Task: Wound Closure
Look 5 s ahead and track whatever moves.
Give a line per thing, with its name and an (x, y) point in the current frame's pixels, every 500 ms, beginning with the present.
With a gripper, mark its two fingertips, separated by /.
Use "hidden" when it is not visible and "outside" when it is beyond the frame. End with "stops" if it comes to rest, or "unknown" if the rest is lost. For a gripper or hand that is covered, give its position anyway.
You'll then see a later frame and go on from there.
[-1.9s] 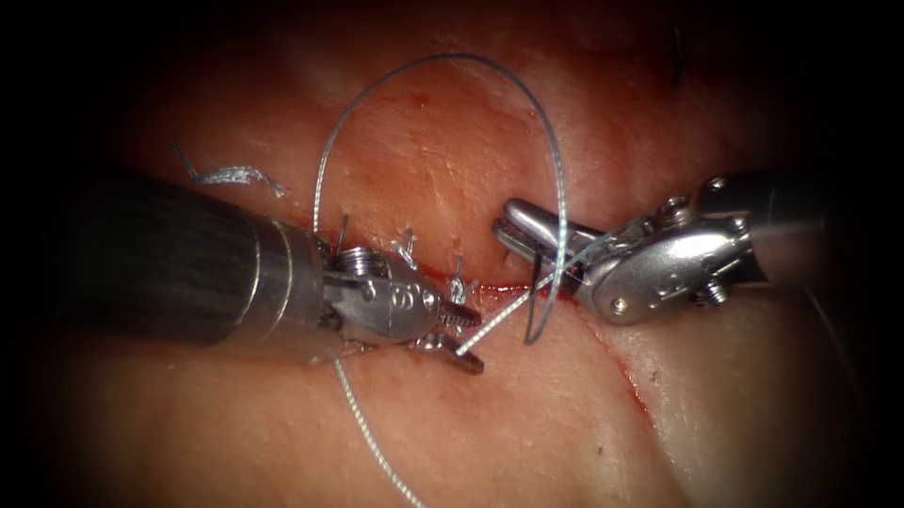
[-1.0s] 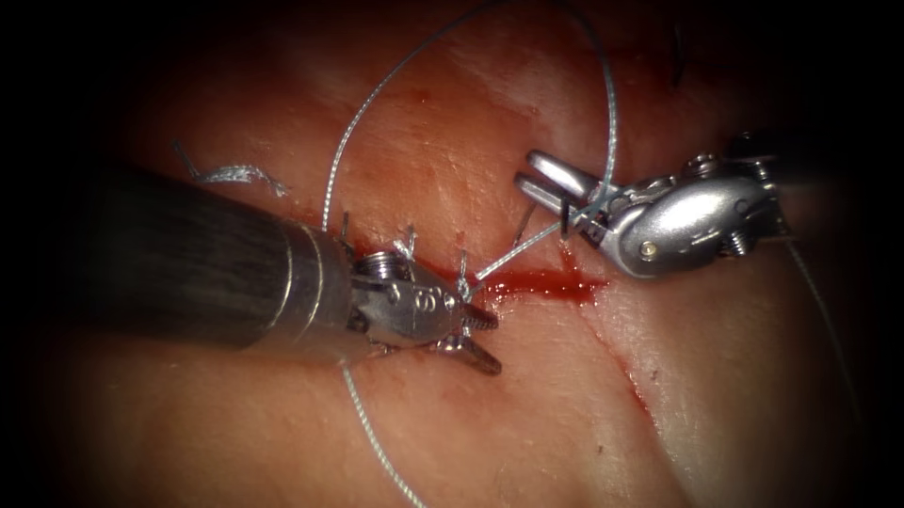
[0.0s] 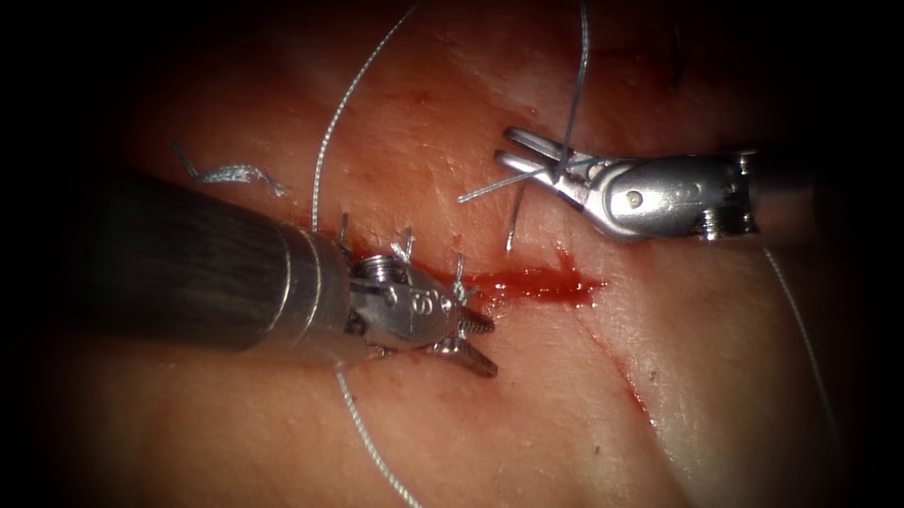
curved suture needle: (533, 188) (533, 182) (533, 179) (527, 172) (523, 216) (518, 260) (514, 303) (521, 296) (527, 288) (529, 277) (539, 341)
light blue suture thread: (459, 202) (459, 199) (459, 199) (453, 195) (451, 202) (448, 209) (445, 216) (455, 218) (464, 220) (449, 228) (430, 245)
left gripper: (493, 326)/(496, 373) (490, 327)/(493, 374) (490, 327)/(493, 374) (489, 327)/(492, 374) (486, 326)/(489, 373) (484, 325)/(487, 372) (482, 325)/(484, 371) (499, 317)/(484, 381) (516, 309)/(484, 390) (544, 326)/(532, 358) (583, 387)/(583, 410)
right gripper: (506, 133)/(497, 155) (510, 121)/(499, 144) (507, 120)/(497, 143) (501, 111)/(492, 133) (492, 151)/(485, 171) (484, 190)/(478, 209) (475, 229)/(472, 247) (507, 241)/(508, 269) (539, 253)/(544, 292) (616, 261)/(630, 301) (632, 291)/(646, 334)

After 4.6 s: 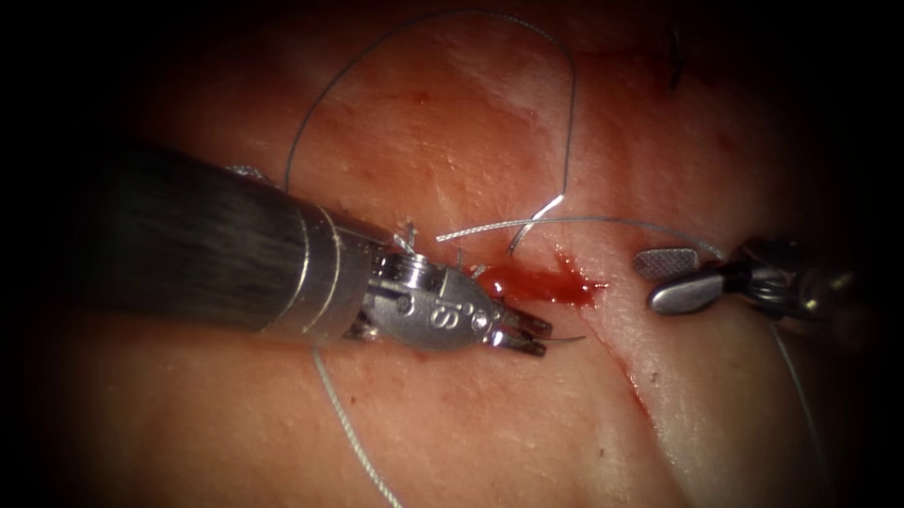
curved suture needle: (530, 275) (541, 357) (554, 334) (559, 144) (564, 260) (566, 268) (570, 263) (574, 257) (570, 247) (556, 230) (541, 213)
light blue suture thread: (445, 230) (427, 248) (420, 261) (444, 268) (459, 274) (460, 275) (460, 275) (460, 274) (459, 274) (455, 276) (451, 278)
left gripper: (549, 330)/(544, 350) (592, 401)/(593, 425) (609, 380)/(607, 411) (619, 189)/(619, 224) (613, 322)/(609, 350) (620, 339)/(614, 367) (571, 331)/(567, 352) (522, 322)/(520, 338) (495, 323)/(493, 334) (500, 338)/(497, 349) (506, 353)/(501, 363)
right gripper: (634, 262)/(650, 302) (631, 298)/(646, 341) (629, 319)/(651, 356) (640, 271)/(662, 298) (588, 244)/(599, 257) (530, 247)/(535, 257) (543, 224)/(547, 236) (556, 200)/(558, 216) (562, 177)/(562, 194) (559, 154)/(556, 172) (557, 131)/(549, 150)

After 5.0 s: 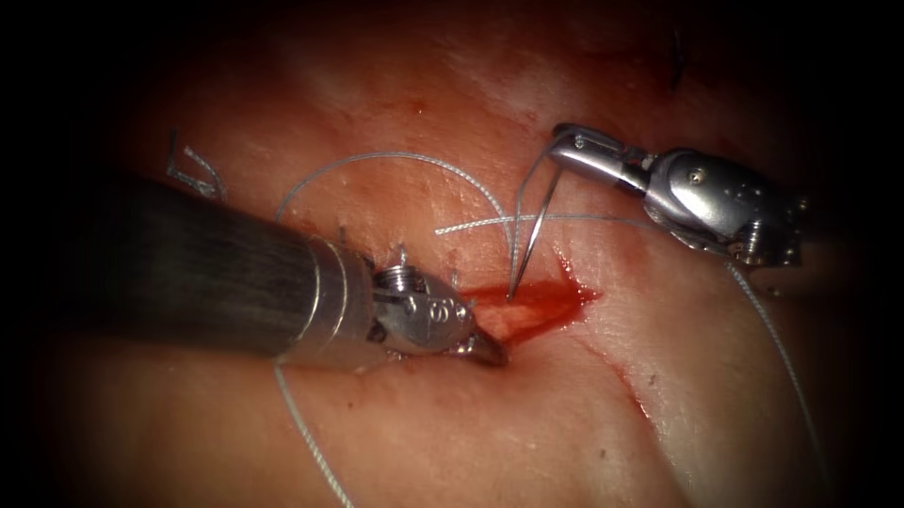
curved suture needle: (541, 213) (540, 237) (525, 238) (514, 249) (514, 260) (513, 260) (513, 257) (512, 254) (519, 254) stops
left gripper: (506, 353)/(501, 363) (494, 378)/(493, 391) (487, 380)/(484, 394) (471, 369)/(470, 387) (472, 366)/(472, 384) (480, 367)/(480, 386) (480, 367)/(479, 386) (475, 367)/(473, 385) (476, 368)/(474, 387) (480, 371)/(478, 389) (488, 375)/(487, 391)
right gripper: (557, 131)/(549, 150) (551, 164)/(545, 181) (535, 161)/(534, 186) (520, 178)/(520, 203) (517, 199)/(514, 223) (519, 194)/(515, 216) (512, 189)/(510, 212) (507, 185)/(507, 208) (515, 185)/(514, 208) stops

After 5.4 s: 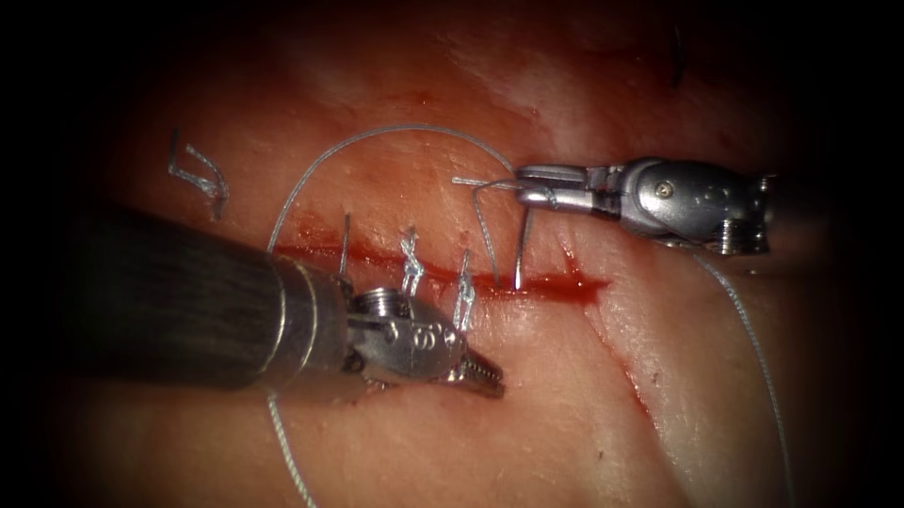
curved suture needle: (525, 250) (518, 254) (525, 260) (517, 275) (519, 295) (521, 333) (526, 312) (531, 292) (533, 288) (545, 325) (558, 380)
left gripper: (501, 377)/(501, 394) (500, 377)/(500, 395) (496, 377)/(496, 394) (494, 377)/(494, 395) (494, 379)/(493, 396) (492, 380)/(490, 397) (492, 367)/(490, 390) (512, 338)/(507, 391) (542, 326)/(539, 379) (569, 352)/(571, 385) (592, 402)/(595, 425)
right gripper: (517, 174)/(517, 196) (510, 174)/(510, 195) (518, 179)/(520, 203) (510, 193)/(511, 219) (504, 219)/(506, 243) (501, 268)/(507, 286) (531, 256)/(543, 299) (595, 244)/(610, 297) (626, 259)/(641, 316) (634, 271)/(648, 332) (638, 271)/(653, 336)

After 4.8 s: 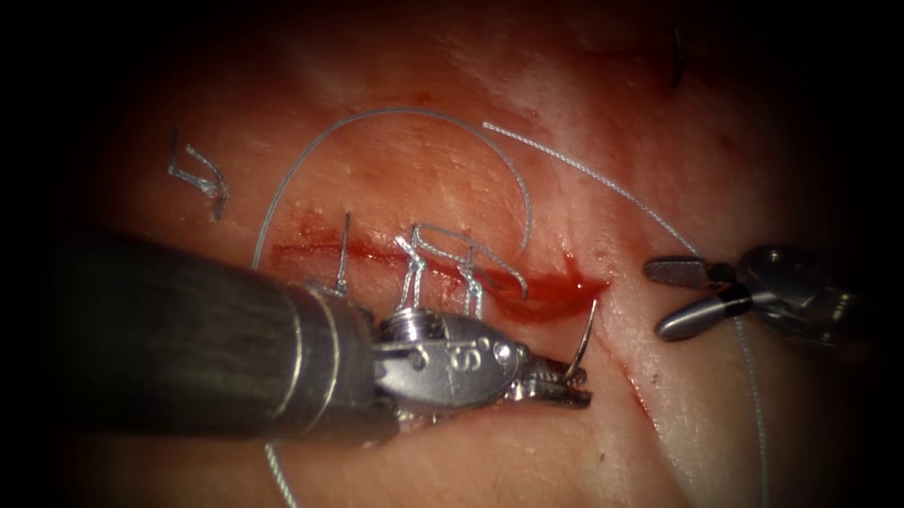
curved suture needle: (557, 358) (560, 395) (585, 299) (566, 209) (510, 177) (463, 167) (429, 190) (407, 229) (339, 201) (326, 198) (330, 199)
light blue suture thread: (444, 270) (444, 277) (464, 274) (479, 270) (483, 269) (488, 271) (494, 277) (444, 301) (427, 254) (422, 243) (455, 260)
left gripper: (585, 375)/(589, 401) (595, 425)/(598, 448) (629, 337)/(633, 367) (615, 249)/(619, 286) (556, 218)/(558, 256) (504, 209)/(504, 247) (462, 233)/(462, 268) (429, 279)/(429, 313) (364, 242)/(364, 275) (350, 240)/(350, 274) (355, 242)/(355, 277)
right gripper: (644, 270)/(657, 332) (632, 294)/(649, 357) (615, 321)/(636, 391) (588, 314)/(597, 387) (555, 289)/(545, 359) (543, 298)/(527, 351) (562, 358)/(561, 370) (476, 481)/(475, 497) (549, 346)/(535, 431) (539, 283)/(516, 364) (580, 367)/(573, 391)

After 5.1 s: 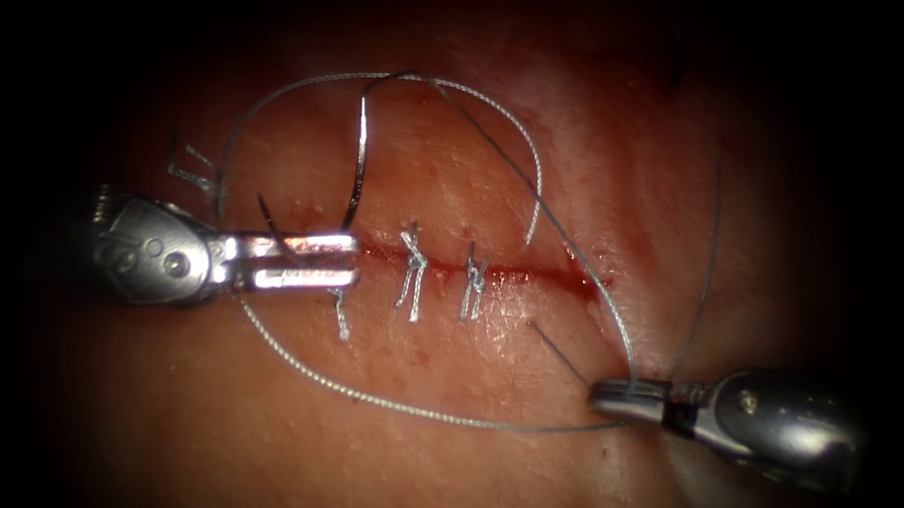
curved suture needle: (331, 199) (336, 206) (323, 203) (309, 200) (309, 201) (314, 203) (319, 205) (318, 207) (315, 207) stops
light blue suture thread: (463, 264) (486, 325) (479, 303) (472, 281) (480, 273) (489, 271) (490, 271) (510, 261) (537, 296) (527, 334) (500, 337)
left gripper: (356, 243)/(356, 278) (362, 250)/(362, 284) (349, 246)/(349, 280) (337, 242)/(337, 277) (336, 243)/(336, 279) (341, 246)/(341, 282) (345, 248)/(345, 284) (344, 250)/(344, 286) (340, 250)/(340, 286) stops
right gripper: (592, 389)/(589, 401) outside outside (552, 310)/(535, 395) (550, 327)/(541, 371) (556, 365)/(552, 378) (556, 332)/(538, 388) (543, 318)/(531, 361) outside outside outside

